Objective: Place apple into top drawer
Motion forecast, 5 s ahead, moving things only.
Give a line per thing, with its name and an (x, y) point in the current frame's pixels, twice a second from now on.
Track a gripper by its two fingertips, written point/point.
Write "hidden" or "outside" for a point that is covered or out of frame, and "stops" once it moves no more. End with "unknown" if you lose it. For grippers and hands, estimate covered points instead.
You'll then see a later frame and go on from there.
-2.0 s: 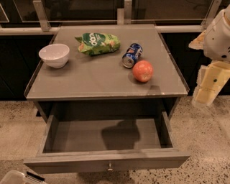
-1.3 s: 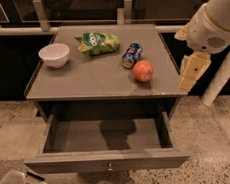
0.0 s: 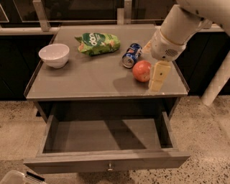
red apple: (143, 71) (143, 71) (143, 71) (143, 71) (143, 71) (143, 71) (143, 71) (143, 72) (145, 76) stops
robot gripper: (152, 93)/(143, 51) (148, 96)/(136, 54) (149, 91)/(138, 52) (154, 79)/(145, 44) (155, 74)/(147, 38) (149, 83)/(138, 47) (146, 91)/(133, 56) (144, 90)/(133, 59) (139, 85)/(134, 67) (139, 84)/(134, 69) (139, 85)/(134, 70)

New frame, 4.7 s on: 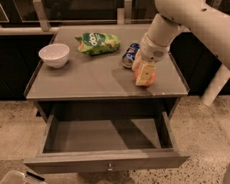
red apple: (145, 75) (145, 77) (149, 88) (153, 104) (152, 118) (147, 130) (142, 143) (142, 143) (142, 140) (141, 136) (141, 136)
robot gripper: (139, 84)/(134, 69) (140, 86)/(134, 71) (142, 98)/(136, 80) (145, 115)/(140, 93) (143, 129)/(138, 106) (138, 141)/(135, 119) (133, 153)/(131, 132) (133, 153)/(131, 132) (133, 149)/(131, 129) (133, 145)/(130, 126) (133, 146)/(130, 126)

